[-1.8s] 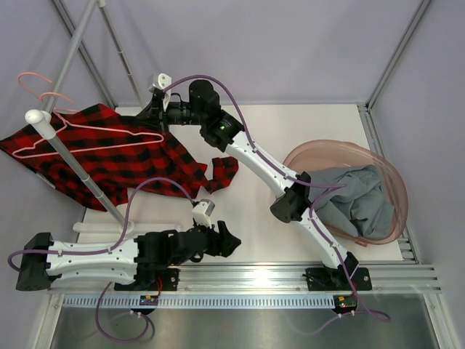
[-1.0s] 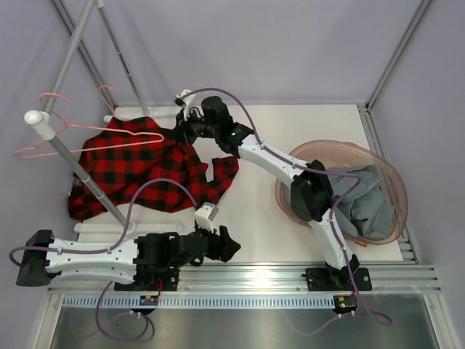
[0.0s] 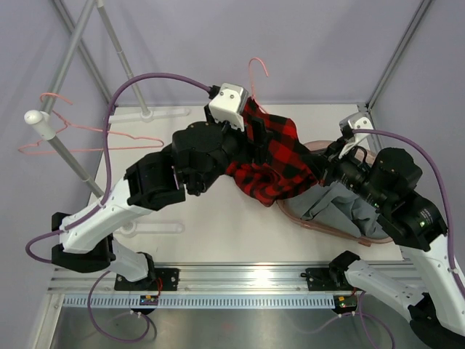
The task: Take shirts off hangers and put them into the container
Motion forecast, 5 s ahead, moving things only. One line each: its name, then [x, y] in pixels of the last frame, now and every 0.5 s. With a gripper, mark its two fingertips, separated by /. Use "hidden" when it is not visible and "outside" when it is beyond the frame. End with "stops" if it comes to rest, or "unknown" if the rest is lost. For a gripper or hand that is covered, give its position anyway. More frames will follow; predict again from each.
red and black plaid shirt: [267, 154] [263, 165] [259, 175] [254, 183] [248, 185] [245, 185] [243, 179] [259, 171] [251, 166] [247, 177] [246, 189]
pink wire hanger: [264, 125] [259, 134] [254, 143] [248, 150] [243, 151] [240, 149] [241, 143] [259, 123] [249, 117] [238, 132] [231, 149]
robot's left gripper: [245, 125]/[272, 133] [221, 112]/[247, 120] [235, 118]/[249, 122] [245, 114]/[246, 114] [240, 115]/[240, 115] [238, 110]/[238, 110] [237, 102]/[237, 102] [254, 80]/[255, 80] [243, 79]/[244, 79] [237, 81]/[238, 81] [221, 111]/[221, 111]
robot's right gripper: [301, 154]/[301, 154] [295, 169]/[295, 169] [298, 175]/[298, 175] [301, 179]/[301, 179] [301, 202]/[318, 181] [289, 205]/[300, 194] [299, 212]/[299, 212] [314, 222]/[314, 222] [300, 214]/[300, 214] [270, 195]/[270, 195] [296, 160]/[315, 155]

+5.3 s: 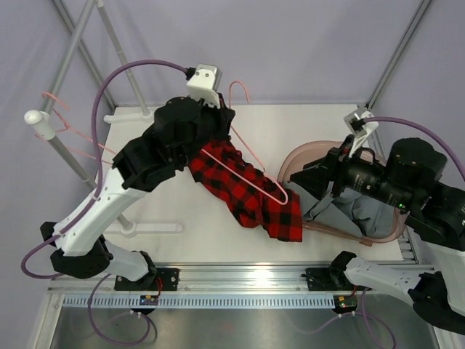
red and black plaid shirt: [246, 189] [246, 189] [246, 189] [246, 189] [246, 189] [246, 189] [244, 186] [242, 203] [240, 213] stops
pink wire hanger: [237, 149] [241, 144] [241, 143] [247, 136] [248, 94] [231, 76] [191, 94] [152, 97] [108, 126] [84, 134] [74, 138]
robot's left gripper: [232, 112]/[233, 112] [236, 107]/[236, 107] [235, 106]/[235, 106] [223, 107]/[245, 112] [217, 170]/[245, 178] [220, 179]/[245, 179] [240, 186]/[242, 186] [235, 204]/[235, 204] [235, 217]/[235, 217] [239, 220]/[239, 220] [237, 223]/[237, 223]
robot's right gripper: [291, 175]/[304, 165] [283, 190]/[294, 182] [283, 189]/[286, 187] [286, 184]/[286, 184] [300, 143]/[300, 143] [282, 136]/[282, 136] [248, 137]/[248, 137] [203, 120]/[203, 120] [169, 149]/[169, 149] [151, 150]/[151, 150] [143, 153]/[143, 153]

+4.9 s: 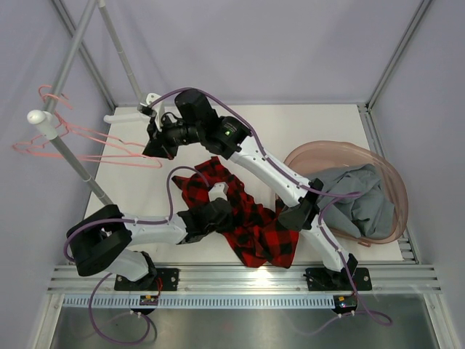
red and black plaid shirt: [240, 216] [240, 216] [240, 216] [241, 216] [242, 216] [243, 217] [244, 218] [257, 195] [290, 143] [332, 143] [333, 153]
pink wire hanger: [74, 139] [72, 136] [71, 133] [68, 129] [65, 123] [72, 135] [79, 147] [85, 148] [90, 147] [89, 139] [87, 135]
robot's left gripper: [238, 223]/[238, 223] [238, 223]/[238, 223] [240, 223]/[240, 223] [241, 223]/[241, 223] [242, 222]/[242, 222] [242, 223]/[242, 223] [243, 224]/[243, 224] [258, 193]/[258, 193] [309, 100]/[309, 100] [367, 125]/[367, 125] [348, 109]/[348, 109]
robot's right gripper: [144, 154]/[144, 154] [137, 148]/[137, 148] [141, 141]/[141, 141] [140, 133]/[140, 133] [146, 133]/[146, 133] [155, 141]/[155, 141] [166, 157]/[173, 129] [265, 121]/[297, 104] [358, 180]/[389, 174] [348, 196]/[376, 190] [340, 199]/[367, 193]

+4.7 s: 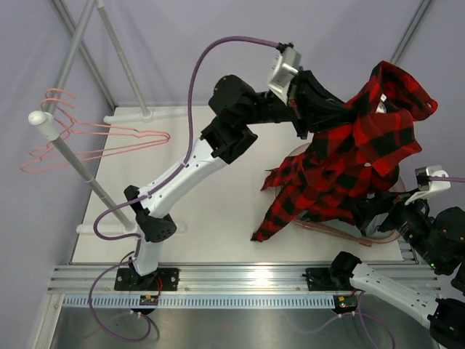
red and black plaid shirt: [347, 153] [325, 154] [312, 151] [316, 143] [317, 135] [314, 135] [322, 149] [343, 165] [328, 183] [323, 185] [324, 185]
pink wire hanger: [89, 135] [87, 135] [86, 136] [86, 136] [87, 137] [86, 137] [85, 139] [89, 141] stops
robot's left gripper: [363, 115]/[363, 115] [344, 102]/[344, 102] [326, 74]/[326, 74] [339, 91]/[339, 91] [347, 106]/[347, 106] [322, 105]/[327, 117] [241, 117]/[266, 125] [235, 141]/[262, 145] [242, 175]/[266, 178] [242, 197]/[265, 199] [251, 195]/[258, 196]
robot's right gripper: [347, 197]/[376, 191] [329, 203]/[353, 195] [316, 229]/[328, 209] [293, 184]/[318, 170] [282, 162]/[305, 156] [297, 150]/[297, 150] [366, 111]/[366, 111] [391, 108]/[391, 108] [375, 137]/[375, 137] [355, 151]/[389, 162] [374, 148]/[409, 163]

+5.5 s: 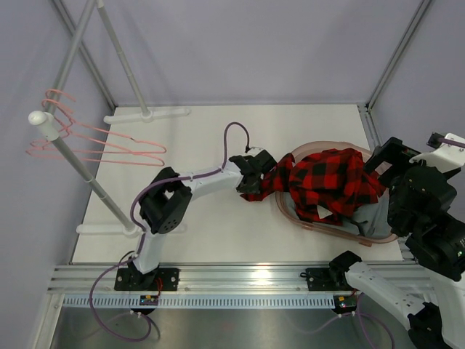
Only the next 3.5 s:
robot's left gripper: [248, 191]/[248, 191] [296, 132]/[296, 132] [307, 213]/[312, 215] [286, 165]/[310, 183] [257, 238]/[276, 268] [207, 185]/[235, 197] [173, 194]/[195, 195] [172, 193]/[193, 196]
robot's right gripper: [379, 147]/[414, 163] [387, 147]/[422, 162] [407, 148]/[442, 165] [374, 153]/[409, 162] [313, 190]/[338, 186] [296, 193]/[316, 186] [290, 185]/[310, 179] [291, 185]/[311, 181]

